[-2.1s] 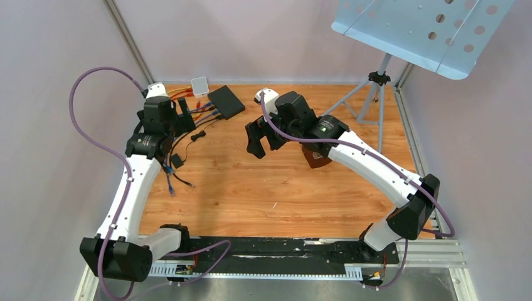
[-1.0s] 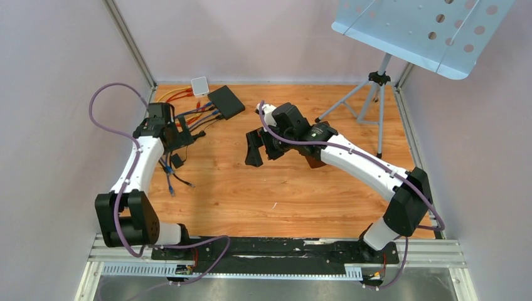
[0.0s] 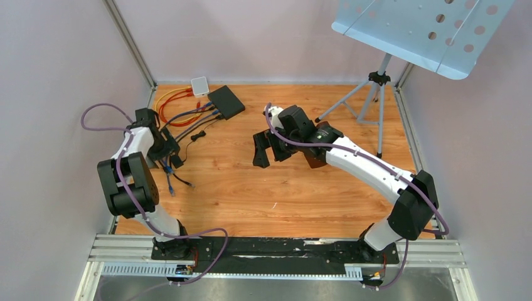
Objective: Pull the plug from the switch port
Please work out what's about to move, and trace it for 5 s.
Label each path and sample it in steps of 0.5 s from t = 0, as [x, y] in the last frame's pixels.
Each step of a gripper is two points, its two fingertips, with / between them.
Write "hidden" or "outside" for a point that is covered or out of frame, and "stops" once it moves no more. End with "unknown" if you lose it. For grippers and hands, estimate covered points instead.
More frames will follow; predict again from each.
black power adapter: [177, 160] [175, 162] [190, 166] [217, 172] [224, 173] [225, 172] [226, 172] [228, 172] [233, 171] [239, 171] [246, 171]
blue ethernet cables: [172, 145] [173, 144] [177, 145] [182, 147] [184, 148] [185, 149] [186, 150] [198, 155] [220, 165] [223, 164] [226, 163]
black ethernet cable: [178, 146] [177, 146] [181, 148] [188, 154] [190, 155] [190, 155] [190, 155] [202, 158] [226, 163] [230, 164] [233, 165]
black ethernet cable: [169, 133] [169, 133] [170, 135] [172, 138] [172, 139] [172, 139] [172, 139] [176, 141] [184, 145] [188, 149] [192, 152]
red and yellow cables: [175, 108] [175, 108] [175, 108] [175, 108] [175, 108] [175, 108] [175, 108] [177, 110] [181, 114] [184, 116] [186, 119]
robot's left gripper: [158, 167]/[175, 155] [164, 170]/[178, 160] [174, 168]/[185, 162] [211, 174]/[223, 170] [200, 158]/[222, 151] [173, 159]/[193, 150] [176, 162]/[188, 157] [188, 164]/[188, 164] [221, 175]/[221, 175] [220, 175]/[238, 174] [177, 157]/[198, 148]
robot's right gripper: [254, 163]/[275, 153] [258, 163]/[278, 152] [259, 164]/[279, 153] [260, 163]/[281, 153] [260, 165]/[282, 155] [260, 166]/[281, 157] [261, 168]/[282, 159] stops

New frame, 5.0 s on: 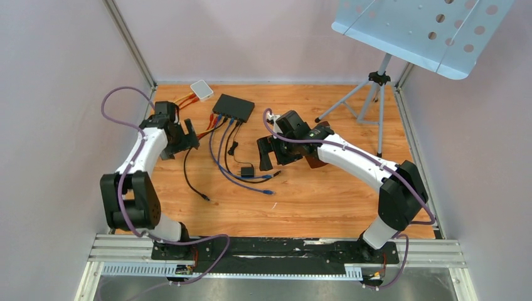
small white box: [201, 90] [201, 90] [201, 90] [202, 90] [202, 90] [203, 90] [203, 90] [206, 89] [208, 95] [208, 105] [208, 108]
black power adapter: [247, 171] [247, 170] [248, 170] [248, 169] [250, 169] [251, 169] [251, 169] [251, 169] [253, 169] [257, 168] [259, 168]
blue ethernet cables: [226, 163] [227, 163] [227, 162] [230, 163] [234, 164] [235, 165] [235, 165] [235, 165] [237, 165] stops
black ethernet cable: [234, 165] [234, 164] [234, 164] [237, 163] [242, 164] [244, 164] stops
black ethernet cable: [192, 152] [203, 158] [214, 163] [221, 164] [227, 167] [230, 168] stops
red and yellow cables: [186, 119] [186, 119] [186, 119] [187, 119] [189, 120] [190, 121] [190, 121] [192, 123] [188, 128] [181, 133] [179, 135]
robot's left gripper: [176, 157]/[197, 148] [186, 157]/[202, 150] [202, 153]/[202, 153] [228, 151]/[228, 151] [212, 153]/[229, 150] [184, 136]/[202, 125] [184, 143]/[199, 133] [185, 141]/[188, 139] [174, 146]/[175, 146] [159, 152]/[164, 149] [166, 164]/[182, 153]
robot's right gripper: [261, 169]/[282, 162] [261, 169]/[282, 162] [261, 171]/[282, 164] [261, 172]/[282, 165] [260, 172]/[281, 165] [240, 155]/[261, 151] [228, 148]/[248, 145] [221, 154]/[241, 149] [223, 156]/[243, 149] [233, 165]/[249, 159] [231, 168]/[248, 163]

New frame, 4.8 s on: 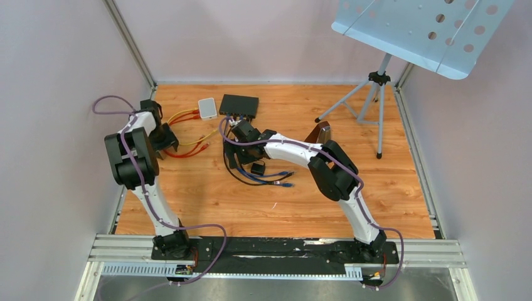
black network switch: [239, 106] [239, 106] [239, 106] [239, 106] [239, 106] [242, 106] [258, 120] [261, 123] stops
black power adapter: [258, 168] [261, 169] [264, 170] [264, 170] [264, 170] [266, 168] [282, 186] [287, 190] stops
blue ethernet cables: [240, 165] [240, 165] [239, 165] [239, 165] [240, 165] [247, 166] [261, 185] [263, 190] [263, 190] [263, 190] [257, 190]
black ethernet cable: [247, 163] [247, 163] [247, 163] [247, 163] [247, 163] [253, 164] [276, 181] stops
black ethernet cable: [234, 166] [234, 166] [234, 166] [234, 166] [236, 166] [245, 167] [258, 184] [259, 188] stops
brown wooden metronome: [317, 146] [317, 146] [317, 146] [327, 144] [336, 141] stops
robot's left gripper: [162, 158]/[175, 151] [168, 156]/[186, 144] [197, 151]/[217, 144] [217, 161]/[236, 158] [225, 160]/[241, 159] [240, 159]/[243, 159] [256, 178]/[259, 178] [235, 176]/[255, 178] [231, 153]/[249, 151] [244, 156]/[255, 155] [244, 158]/[246, 158]
robot's right gripper: [232, 167]/[248, 161] [231, 170]/[248, 164] [254, 156]/[275, 151] [282, 152]/[304, 150] [301, 149]/[323, 147] [285, 152]/[305, 152] [277, 162]/[296, 163] [281, 155]/[302, 155] [276, 136]/[294, 140] [275, 147]/[290, 151] [274, 153]/[288, 157]

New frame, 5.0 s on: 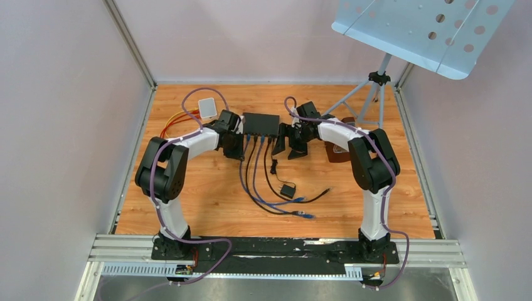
black network switch: [261, 125] [258, 139] [257, 147] [257, 147] [256, 147] [259, 147] [264, 155] [265, 160] [267, 165] stops
black power adapter: [288, 190] [295, 200] [305, 209] [305, 209] [305, 209] [305, 209] [311, 213] [318, 217] [326, 221] stops
blue ethernet cables: [257, 190] [258, 207] [262, 214] [262, 214] [262, 214] [263, 214] [268, 225] [270, 229] [271, 233] stops
black ethernet cable: [278, 185] [286, 194] [288, 203] [288, 203] [288, 203] [291, 204] [298, 211] [301, 216] [304, 220] stops
black ethernet cable: [255, 189] [257, 205] [258, 214] [258, 214] [258, 214] [260, 214] [266, 223] [267, 228] [269, 232] stops
robot's left gripper: [243, 159]/[244, 159] [245, 178]/[246, 178] [231, 187]/[247, 189] [219, 167]/[241, 166] [232, 152]/[249, 150] [240, 151]/[250, 149] [244, 160]/[252, 159] [237, 181]/[251, 180] [216, 156]/[238, 154] stops
robot's right gripper: [274, 153]/[288, 157] [277, 158]/[292, 161] [280, 159]/[295, 162] [279, 156]/[295, 159] [272, 148]/[286, 151] [268, 148]/[280, 152] [274, 154]/[284, 157] [278, 165]/[297, 166] [293, 150]/[315, 150] [304, 161]/[326, 168] [305, 156]/[326, 162]

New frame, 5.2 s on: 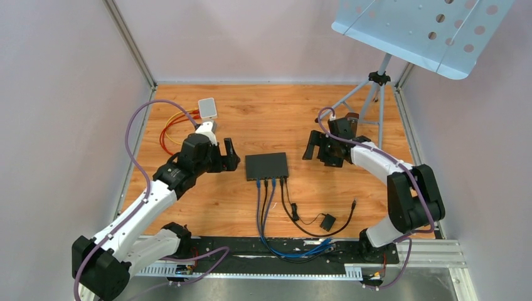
robot's left gripper: [217, 160]/[239, 159] [229, 165]/[249, 166] [241, 167]/[258, 168] [246, 166]/[262, 166] [247, 165]/[261, 165] [248, 165]/[262, 165] [248, 165]/[261, 165] [247, 166]/[261, 166] stops
robot's right gripper: [303, 158]/[324, 164] [296, 167]/[310, 172] [288, 177]/[296, 182] [284, 176]/[289, 180] stops

